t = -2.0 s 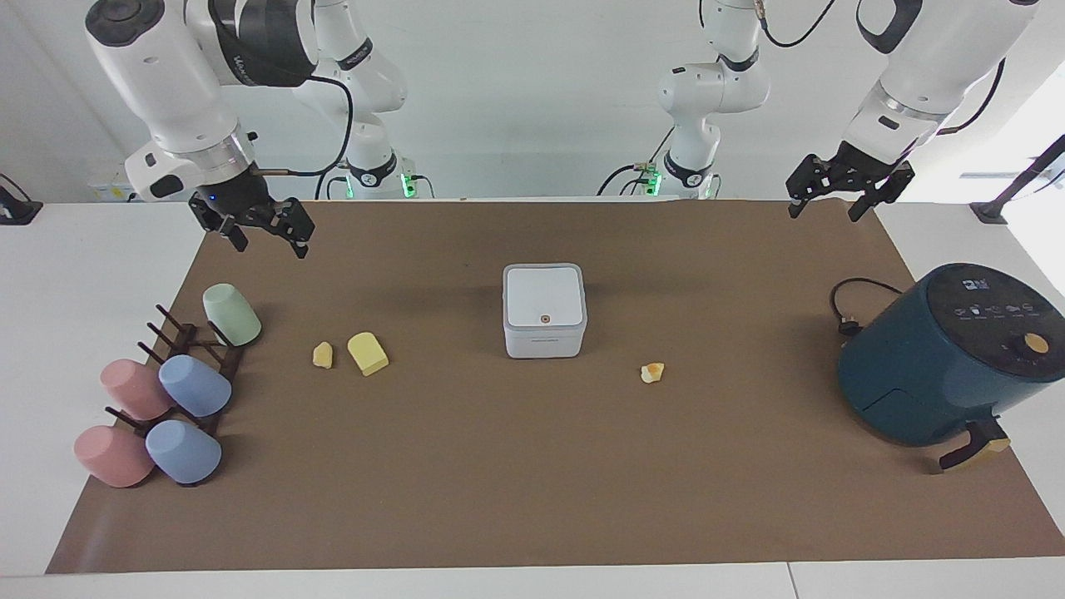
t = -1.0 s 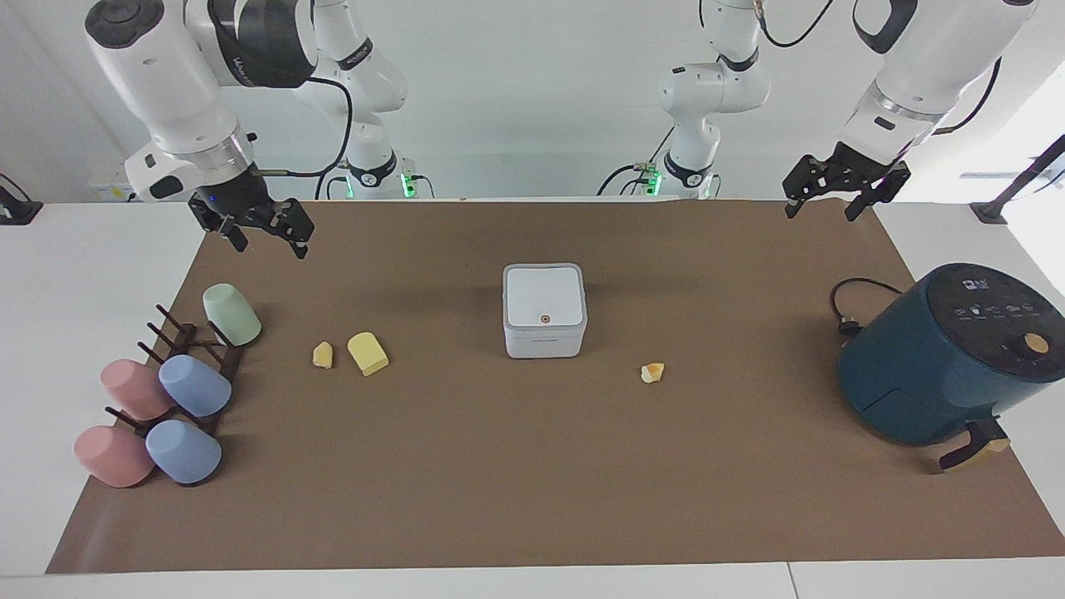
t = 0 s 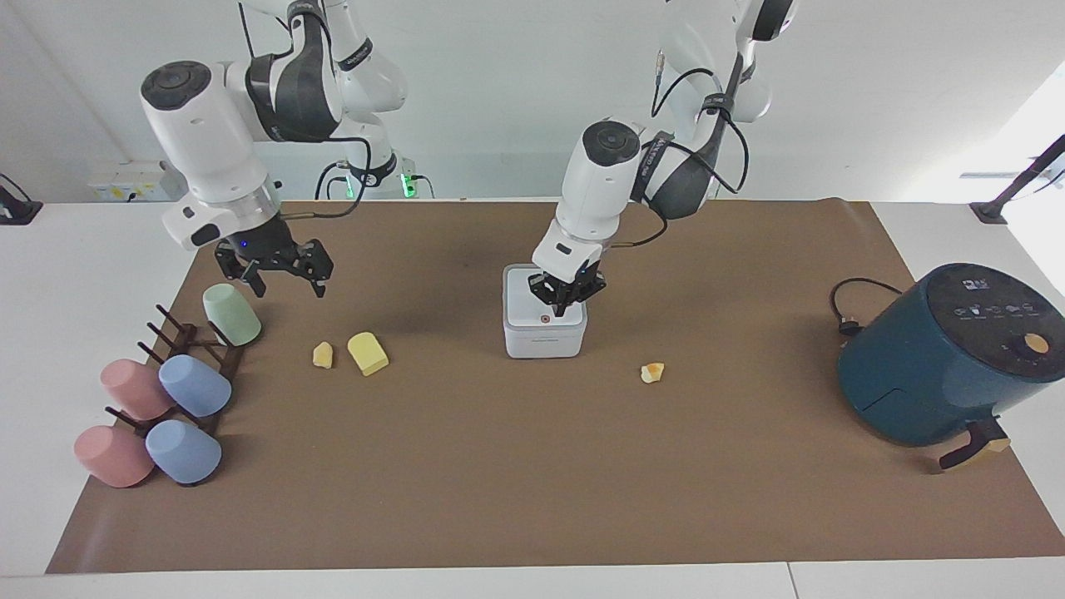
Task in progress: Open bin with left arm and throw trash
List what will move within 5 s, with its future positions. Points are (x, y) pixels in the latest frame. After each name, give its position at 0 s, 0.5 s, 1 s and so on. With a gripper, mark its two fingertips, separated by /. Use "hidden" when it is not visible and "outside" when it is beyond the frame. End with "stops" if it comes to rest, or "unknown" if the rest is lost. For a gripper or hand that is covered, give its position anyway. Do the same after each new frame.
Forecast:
small yellow scrap: (323, 354) (323, 354) (323, 354) (321, 356) (319, 356) (333, 338) (455, 301) (522, 284) (538, 283) (552, 304) (556, 310)
robot's left gripper: (557, 315)/(558, 315) (549, 319)/(549, 319) (541, 315)/(542, 315) (540, 316)/(541, 316) (543, 310)/(543, 310) (606, 278)/(606, 278) (688, 313)/(705, 313) (656, 368)/(697, 367) (644, 374)/(684, 374) (641, 376)/(673, 376) (643, 377)/(661, 377)
robot's right gripper: (264, 293)/(319, 293) (294, 345)/(343, 343) (301, 355)/(347, 354) (304, 361)/(332, 359) (318, 362)/(322, 362) (330, 339)/(334, 339) (463, 300)/(467, 300) (533, 282)/(537, 282) (527, 283)/(555, 281) (502, 288)/(548, 287) (422, 322)/(470, 322)

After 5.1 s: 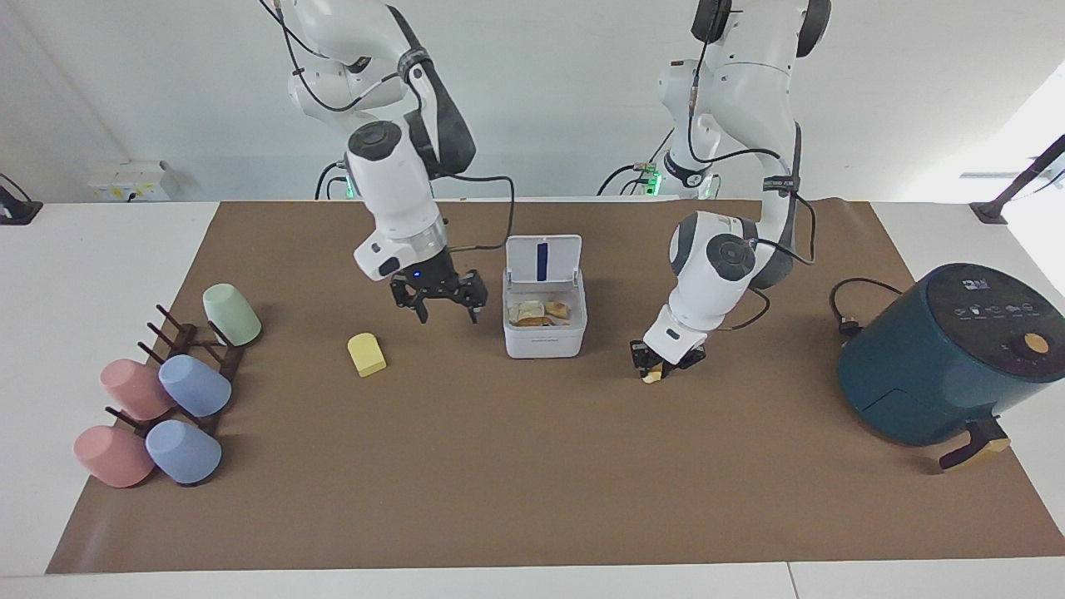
large yellow peel piece: (366, 353) (366, 353) (366, 353) (367, 353) (373, 351) (407, 314) (506, 297) (544, 303) (561, 310) stops
small orange-white scrap: (652, 373) (652, 374) (623, 340) (556, 312) (550, 307) (556, 316) (557, 316) (557, 316) (554, 318) hidden hidden
robot's left gripper: (645, 377)/(659, 377) (647, 378)/(659, 378) (611, 338)/(621, 337) (548, 312)/(557, 313) (536, 307)/(559, 308) (546, 288)/(594, 289) (672, 273)/(721, 270) (781, 248)/(835, 249) (793, 211)/(850, 212) (784, 212)/(841, 212) (800, 220)/(856, 220)
robot's right gripper: (396, 330)/(444, 328) (333, 347)/(379, 331) (337, 355)/(380, 334) (354, 357)/(383, 343) (367, 346)/(371, 345) (404, 299)/(408, 298) (513, 290)/(517, 289) (533, 293)/(549, 291) (512, 286)/(558, 282) (444, 303)/(495, 302) (361, 320)/(412, 321)

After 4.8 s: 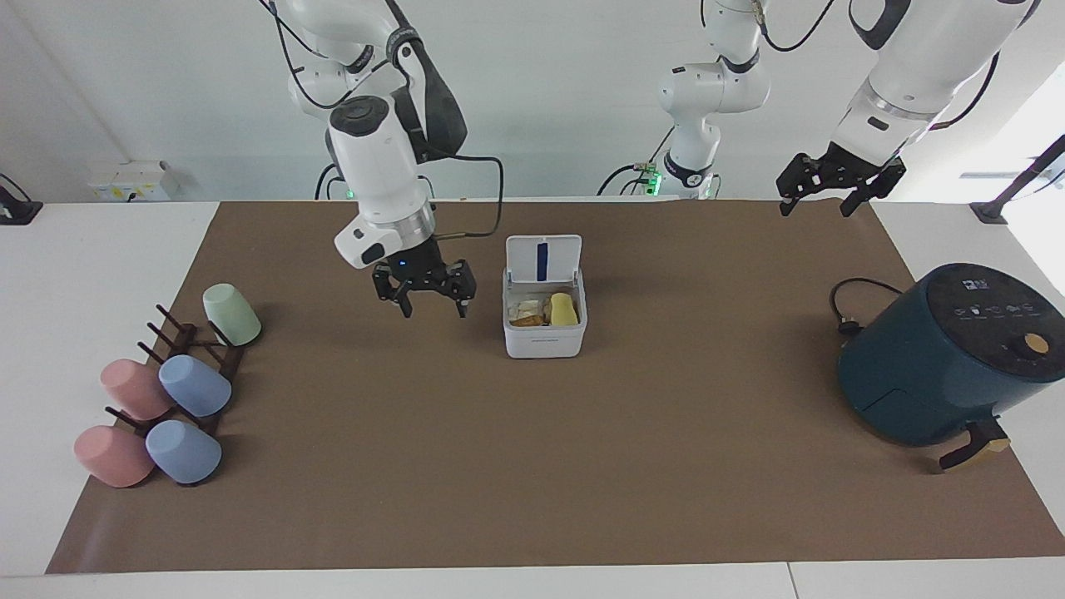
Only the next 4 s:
robot's right gripper: (386, 321)/(437, 321) (320, 303)/(370, 308) (289, 275)/(341, 280) (273, 266)/(330, 270) (242, 253)/(299, 258) (238, 243)/(295, 249) (231, 237)/(289, 242) (228, 233)/(285, 238) unknown

